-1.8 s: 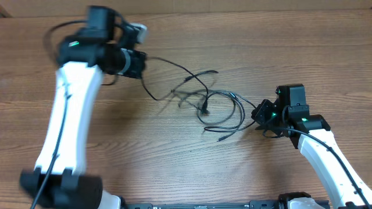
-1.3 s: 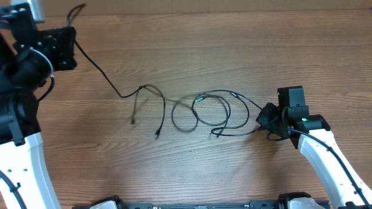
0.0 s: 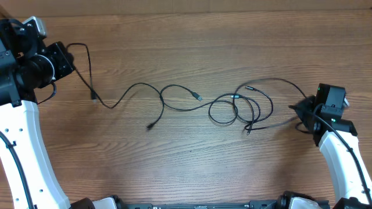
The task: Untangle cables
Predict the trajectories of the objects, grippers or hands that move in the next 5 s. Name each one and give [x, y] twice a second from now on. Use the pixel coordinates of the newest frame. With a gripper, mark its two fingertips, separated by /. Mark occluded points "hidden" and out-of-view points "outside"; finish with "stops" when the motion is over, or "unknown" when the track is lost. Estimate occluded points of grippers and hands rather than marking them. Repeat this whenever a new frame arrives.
short black cable: [116, 88] [156, 66] [135, 56] [100, 51] [88, 65] [75, 80] [63, 94] [71, 98] stops
long black cable with silver plugs: [264, 106] [239, 102] [234, 102] [234, 103] [233, 104] [232, 105] [232, 105] stops
thin black USB-A cable: [212, 106] [207, 106] [205, 105] [203, 105] [202, 105] [200, 105] stops
robot's left gripper: [74, 58]/[74, 58] [135, 36]/[135, 36] [83, 1]/[84, 1] outside outside outside [35, 79]/[46, 70] [58, 72]/[73, 64] [149, 63]/[167, 63] [209, 91]/[223, 96] [227, 82]/[237, 84]
robot's right gripper: [303, 108]/[303, 108] [252, 104]/[253, 104] [254, 108]/[255, 109] [255, 109]/[255, 109] [255, 110]/[255, 110] [256, 111]/[256, 111] [256, 112]/[256, 112] [256, 112]/[256, 112] [256, 113]/[256, 113] [246, 106]/[246, 106] [241, 111]/[241, 111]

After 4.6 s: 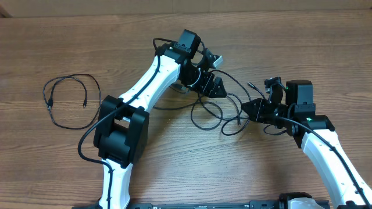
long black cable with silver plugs: [230, 104] [229, 105] [228, 104] [218, 91] [195, 63] [166, 66] [180, 69] [183, 71] [180, 71] [176, 72] [172, 72]
thin black USB-A cable: [198, 106] [198, 106] [197, 106] [189, 100] [173, 89] [163, 91] stops
robot's left gripper: [212, 91]/[225, 95] [228, 83]/[239, 83] [245, 84]/[246, 84] [223, 60]/[223, 60] [180, 19]/[180, 19] [158, 12]/[158, 12] [202, 30]/[202, 30] [206, 30]/[206, 30] [206, 25]/[206, 25] [195, 25]/[195, 25] [193, 28]/[193, 28]
robot's right gripper: [244, 106]/[244, 106] [241, 111]/[241, 111] [240, 111]/[240, 111] [245, 113]/[263, 118] [249, 112]/[268, 118] [244, 108]/[264, 114] [225, 106]/[239, 106] [195, 109]/[206, 103] [187, 102]/[198, 97] [189, 99]/[201, 94] [189, 97]/[201, 93]

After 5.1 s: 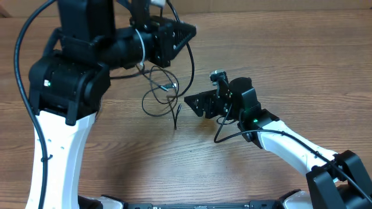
long black cable with silver plugs: [171, 73] [178, 86] [184, 99] [191, 108] [195, 109] [192, 104] [186, 98] [181, 93] [122, 70] [58, 70] [62, 81]
thin black USB-A cable: [161, 92] [162, 92] [162, 93] [163, 93] [164, 93] [168, 93] [174, 94] [180, 94] [189, 92] stops
robot's left gripper: [194, 34]/[194, 34] [198, 62]/[198, 62] [214, 73]/[215, 73] [230, 82]/[230, 82] [229, 77]/[229, 77] [224, 75]/[225, 75] [221, 73]/[221, 73] [188, 54]/[188, 54] [88, 20]/[88, 20] outside outside
robot's right gripper: [186, 99]/[198, 95] [175, 105]/[187, 99] [170, 111]/[181, 105] [173, 102]/[180, 99] [182, 95]/[190, 93] [186, 98]/[194, 96] [190, 91]/[191, 91] [213, 98]/[214, 98] [223, 96]/[223, 96] stops

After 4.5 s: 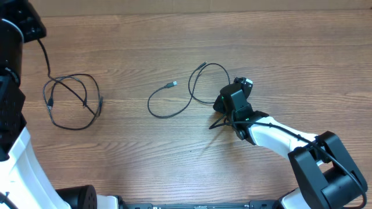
long black cable with silver plugs: [58, 70] [62, 81] [65, 93] [66, 98] stops
thin black USB-A cable: [189, 92] [189, 92] [189, 92] [189, 92] [189, 92] [182, 93] [181, 97] [180, 102] [177, 109] [176, 112] [166, 99]
robot's left gripper: outside outside [5, 48]/[5, 48] outside/[28, 44] [18, 57]/[44, 37] [93, 34]/[122, 26] [135, 62]/[160, 59] [138, 106]/[163, 105] [165, 107]/[186, 106] [193, 109]/[208, 105] [192, 107]/[192, 106]
robot's right gripper: [224, 96]/[224, 96] [224, 96]/[224, 96] [224, 96]/[224, 96] [224, 96]/[224, 96] [223, 97]/[223, 97] [198, 95]/[198, 95] [195, 107]/[195, 107] [200, 116]/[200, 116] [194, 128]/[194, 128] [197, 126]/[197, 126] [195, 128]/[205, 122]

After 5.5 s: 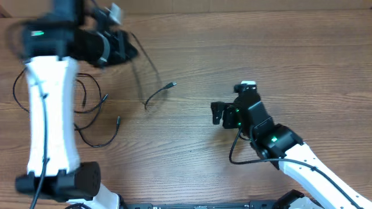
thin black USB-A cable: [150, 78] [38, 55] [51, 89] [57, 87] stops
robot's left gripper: [132, 51]/[132, 51] [11, 29]/[12, 28] [1, 48]/[37, 25] [61, 61]/[95, 46] [117, 92]/[150, 89] [122, 118]/[154, 118] [105, 134]/[139, 128] [91, 147]/[125, 141] [91, 160]/[125, 153] stops
robot's right gripper: [215, 105]/[242, 105] [219, 107]/[246, 108] [219, 109]/[246, 110] [218, 110]/[245, 111] [227, 106]/[254, 109] [263, 123]/[291, 134] [272, 119]/[301, 129] [274, 125]/[304, 132] [274, 125]/[304, 132] [274, 125]/[304, 132] [272, 127]/[300, 132]

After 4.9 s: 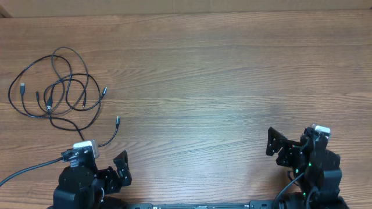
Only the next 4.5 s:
robot's left gripper: [91, 160]/[125, 153] [91, 160]/[125, 153] [91, 160]/[125, 153] [91, 160]/[125, 153] [91, 160]/[125, 153] [91, 160]/[125, 153] [91, 160]/[125, 153] [85, 162]/[118, 152] [84, 158]/[114, 145] [92, 136]/[121, 129]
robot's right gripper: [272, 130]/[301, 136] [271, 116]/[300, 118] [272, 113]/[300, 111] [267, 115]/[297, 112] [263, 119]/[292, 116] stops

